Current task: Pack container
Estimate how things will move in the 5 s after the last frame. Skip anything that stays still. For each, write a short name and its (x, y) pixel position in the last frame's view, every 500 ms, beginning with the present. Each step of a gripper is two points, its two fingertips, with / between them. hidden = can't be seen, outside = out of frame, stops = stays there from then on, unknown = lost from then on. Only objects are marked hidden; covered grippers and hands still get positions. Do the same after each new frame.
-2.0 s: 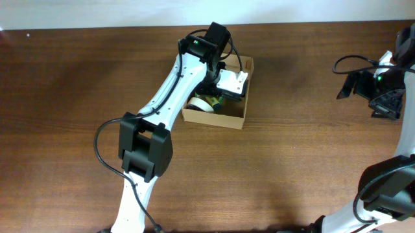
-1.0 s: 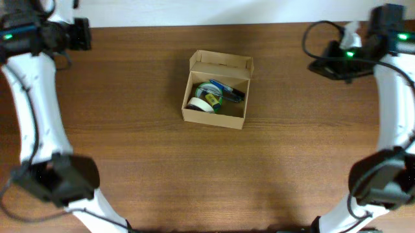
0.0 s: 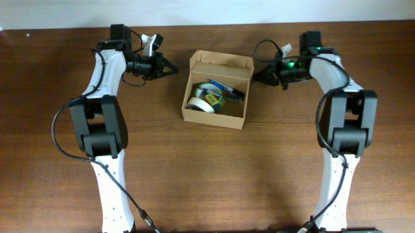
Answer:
cardboard box: (218, 89) (217, 86) (217, 85) (216, 81) (215, 77) (215, 84) (217, 97) stops
robot's left gripper: (178, 70)/(178, 70) (175, 68)/(175, 68) (184, 76)/(184, 76) (188, 50)/(188, 50) (189, 39)/(189, 39) (194, 45)/(194, 45) (189, 70)/(189, 70) (192, 93)/(192, 93) (192, 99)/(192, 99) (187, 88)/(187, 88) (130, 41)/(142, 43)
robot's right gripper: (255, 78)/(255, 78) (245, 71)/(245, 71) (245, 71)/(245, 71) (243, 61)/(243, 61) (242, 56)/(242, 56) (246, 40)/(246, 40) (239, 69)/(239, 69) (245, 94)/(245, 93) (246, 112)/(246, 112) (250, 106)/(250, 106) (297, 65)/(297, 65)

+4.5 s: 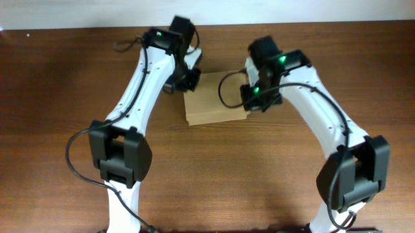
robot's left gripper: (187, 88)/(187, 88) (130, 41)/(142, 43) (60, 101)/(92, 96) (67, 132)/(107, 125) (67, 132)/(107, 125) (67, 132)/(107, 125) (67, 132)/(107, 125) (67, 132)/(107, 125) (67, 132)/(107, 125) (65, 134)/(106, 126) (66, 132)/(109, 122)
robot's right gripper: (250, 106)/(250, 106) (297, 65)/(297, 65) (341, 133)/(367, 133) (325, 148)/(370, 147) (325, 148)/(370, 148) (350, 124)/(395, 136) (319, 140)/(354, 148) (316, 145)/(350, 152) stops

